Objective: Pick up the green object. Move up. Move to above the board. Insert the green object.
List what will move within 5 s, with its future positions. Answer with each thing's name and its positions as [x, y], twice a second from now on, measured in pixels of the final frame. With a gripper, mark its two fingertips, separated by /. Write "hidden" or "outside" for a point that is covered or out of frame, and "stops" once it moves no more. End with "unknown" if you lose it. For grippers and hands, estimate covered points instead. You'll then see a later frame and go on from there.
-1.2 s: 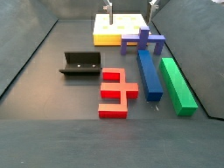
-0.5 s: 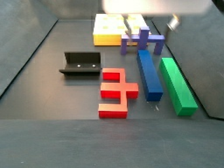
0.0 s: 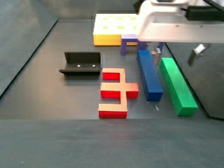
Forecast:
green bar: [177, 84] [177, 84] [177, 84] [178, 84] [179, 85] [181, 85] [180, 84] [180, 82] [183, 78] [185, 72] hidden
gripper: [156, 62]/[188, 63] [165, 69]/[196, 70] [166, 77]/[195, 77] [163, 81]/[192, 80] [163, 81]/[192, 81] [171, 82]/[184, 81] [170, 81]/[183, 81] [172, 79]/[185, 79] [172, 79]/[185, 79] [177, 61]/[191, 61] outside

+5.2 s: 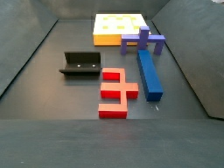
green bar: hidden hidden hidden hidden hidden hidden [127, 7] [129, 12] [132, 18] [131, 19] [129, 19]
gripper: outside outside outside outside outside outside [121, 1]/[129, 1] [123, 11]/[131, 11] [127, 17]/[135, 17] [125, 17]/[133, 18] [124, 18]/[132, 19]

